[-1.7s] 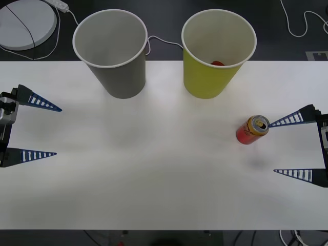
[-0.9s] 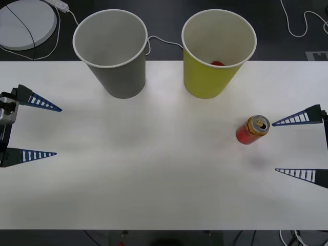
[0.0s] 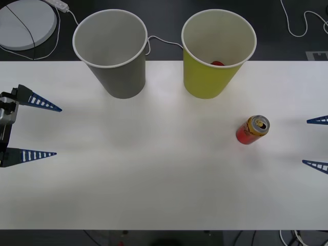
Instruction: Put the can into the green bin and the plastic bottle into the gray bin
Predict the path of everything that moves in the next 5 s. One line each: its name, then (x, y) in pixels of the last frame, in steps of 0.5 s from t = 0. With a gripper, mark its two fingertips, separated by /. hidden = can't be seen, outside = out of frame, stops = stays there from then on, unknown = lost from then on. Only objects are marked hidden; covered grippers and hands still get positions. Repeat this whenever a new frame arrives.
red and gold soda can: (253, 130) (253, 130) (253, 130) (253, 130) (253, 130) (253, 130) (252, 129) (251, 129) (250, 129) (254, 128) (263, 127)
robot's right gripper: (304, 161)/(308, 124) (303, 153)/(313, 121) (294, 154)/(307, 126) (279, 155)/(295, 130) (264, 157)/(280, 132) (249, 151)/(266, 128) (234, 142)/(252, 121) (231, 138)/(247, 119) (237, 131)/(241, 126) (238, 130)/(242, 124) (248, 132)/(251, 125)

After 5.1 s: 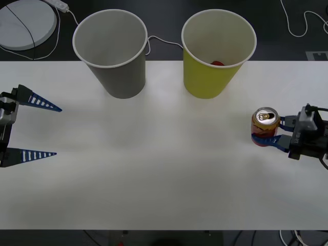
red and gold soda can: (265, 127) (276, 112) (287, 97) (289, 79) (272, 56) (256, 34) (239, 23) (232, 22) (214, 42) (203, 54) (203, 54)
robot's right gripper: (252, 131)/(255, 124) (262, 128)/(265, 120) (271, 117)/(273, 109) (278, 83)/(281, 76) (261, 59)/(265, 52) (245, 41)/(250, 35) (228, 36)/(233, 30) (224, 32)/(230, 25) (224, 39)/(243, 15) (248, 44)/(263, 18) (268, 63)/(277, 31)

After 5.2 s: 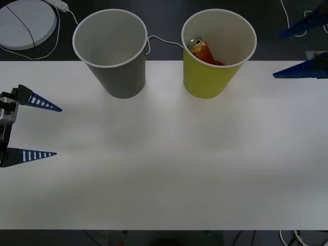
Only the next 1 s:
robot's right gripper: (276, 74)/(281, 39) (289, 104)/(287, 65) (300, 137)/(292, 95)

